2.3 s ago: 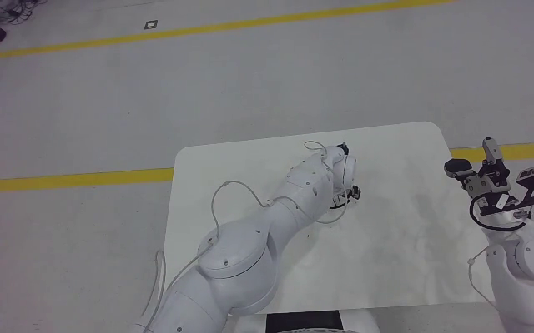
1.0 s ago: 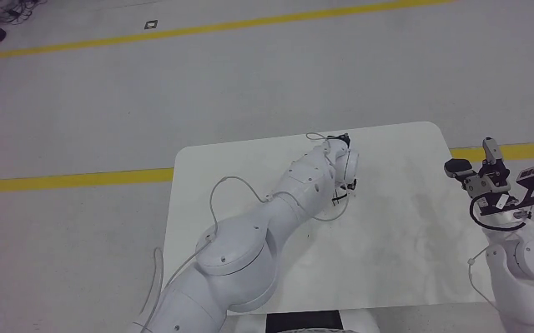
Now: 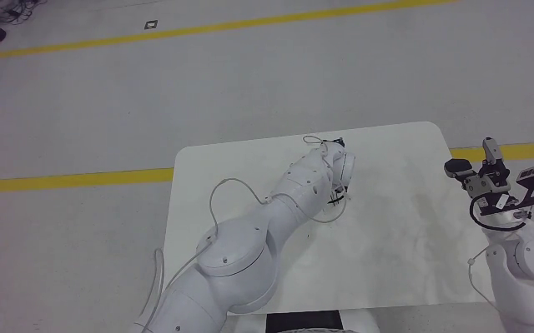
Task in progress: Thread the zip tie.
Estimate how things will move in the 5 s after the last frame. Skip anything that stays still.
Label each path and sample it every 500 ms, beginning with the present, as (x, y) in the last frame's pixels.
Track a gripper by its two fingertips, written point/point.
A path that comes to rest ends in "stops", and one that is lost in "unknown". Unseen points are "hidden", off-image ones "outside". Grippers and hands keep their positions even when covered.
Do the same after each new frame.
robot's left gripper: (321, 185)/(342, 190) (321, 187)/(341, 191) (324, 189)/(340, 193) (323, 188)/(338, 191) (320, 191)/(336, 195) (319, 194)/(336, 198) (322, 196)/(336, 199) (320, 196)/(333, 198) (323, 196)/(331, 198) (320, 192)/(332, 195) (323, 196)/(328, 197)

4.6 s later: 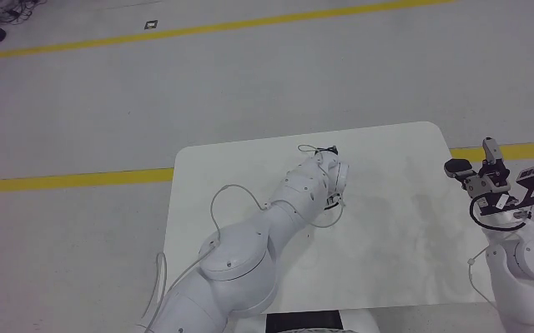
robot's left gripper: (320, 193)/(332, 195) (323, 196)/(328, 197) (324, 196)/(330, 197) (323, 196)/(332, 197) (325, 198)/(326, 198) (330, 193)/(330, 193) (328, 189)/(329, 189) (330, 186)/(331, 186) (327, 183)/(327, 183) (329, 179)/(330, 179) (332, 178)/(332, 178)

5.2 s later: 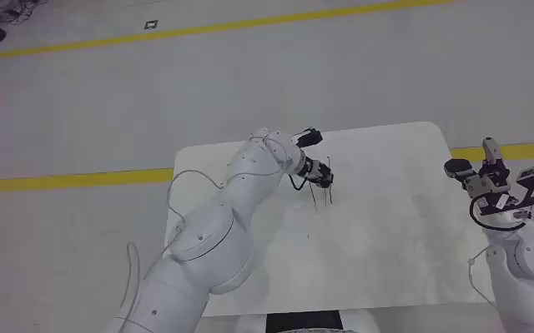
black zip tie: (330, 173) (336, 181) (334, 187) (332, 193) (327, 197) (325, 199) (326, 206) (326, 213) stops
robot's left gripper: (333, 180)/(333, 179) (340, 188)/(340, 188) (334, 200)/(335, 200) (333, 202)/(333, 202) (331, 206)/(331, 206) (329, 207)/(329, 207) (333, 219)/(333, 219) (329, 224)/(329, 225) stops
robot's right gripper: (492, 138)/(451, 162) (492, 138)/(451, 162) (492, 138)/(451, 162) (492, 138)/(451, 162) (467, 138)/(428, 156) (417, 168)/(385, 180) (391, 175)/(359, 199) (365, 178)/(341, 199) (356, 178)/(335, 196) (347, 183)/(331, 199) (332, 190)/(325, 198)

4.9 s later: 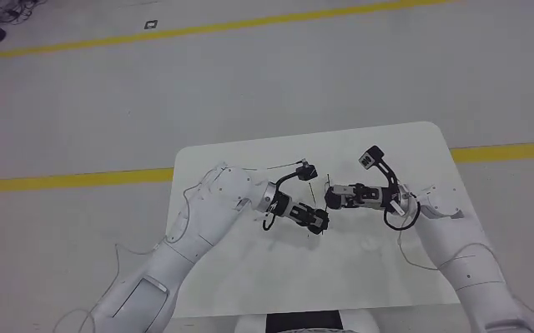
black zip tie: (325, 215) (325, 215) (325, 215) (325, 214) (328, 205) (330, 191) (328, 186) (323, 182) (318, 178) (316, 175) (317, 169)
robot's left gripper: (329, 226)/(329, 226) (329, 226)/(329, 226) (329, 226)/(329, 226) (329, 226)/(329, 226) (318, 209)/(335, 217) (317, 199)/(335, 202) (323, 194)/(337, 192) (325, 185)/(331, 175) (322, 176)/(322, 160) (319, 173)/(313, 156) (321, 175)/(316, 157)
robot's right gripper: (336, 188)/(327, 199) (326, 195)/(325, 196) (324, 196)/(324, 197) (324, 196)/(324, 196) (335, 182)/(335, 182) (341, 168)/(341, 169) (342, 159)/(342, 159) (342, 160)/(342, 160) (340, 160)/(339, 160) (335, 159)/(335, 159) (338, 154)/(338, 154)

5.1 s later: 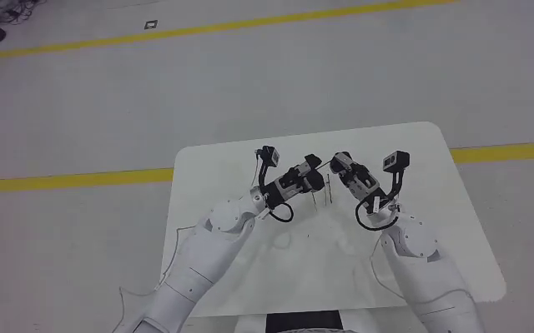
robot's left gripper: (321, 176)/(317, 158) (323, 178)/(318, 159) (324, 173)/(320, 158) (326, 171)/(323, 158) (326, 170)/(324, 158) (326, 170)/(324, 158) (327, 170)/(326, 159) (327, 168)/(326, 160) (328, 167)/(328, 163) stops
robot's right gripper: (336, 154)/(336, 154) (328, 156)/(328, 157) (330, 159)/(330, 159) stops

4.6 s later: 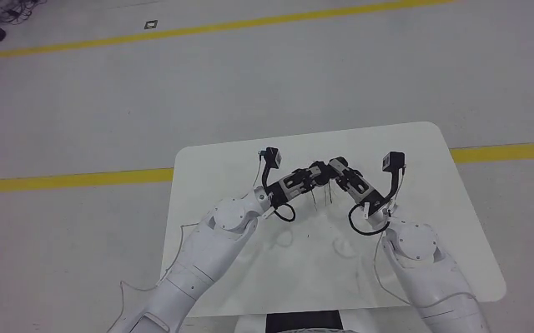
black zip tie: (315, 173) (315, 173) (310, 173) (304, 174) (284, 173) (268, 173) (265, 176) (268, 182) (274, 187) stops
robot's left gripper: (328, 168)/(328, 165) (328, 167)/(328, 167) (324, 165)/(324, 165) (316, 168)/(316, 168) (295, 165)/(295, 165) (276, 166)/(276, 166) (273, 168)/(273, 167) (278, 173)/(278, 173) (287, 183)/(287, 182) stops
robot's right gripper: (330, 160)/(330, 161) (329, 161)/(329, 161) (344, 153)/(339, 163) (369, 155)/(354, 173) (358, 159)/(348, 177) (326, 183)/(331, 197) (320, 183)/(335, 190) (308, 193)/(337, 190) (308, 198)/(340, 194) (302, 195)/(335, 189) (298, 195)/(327, 187)

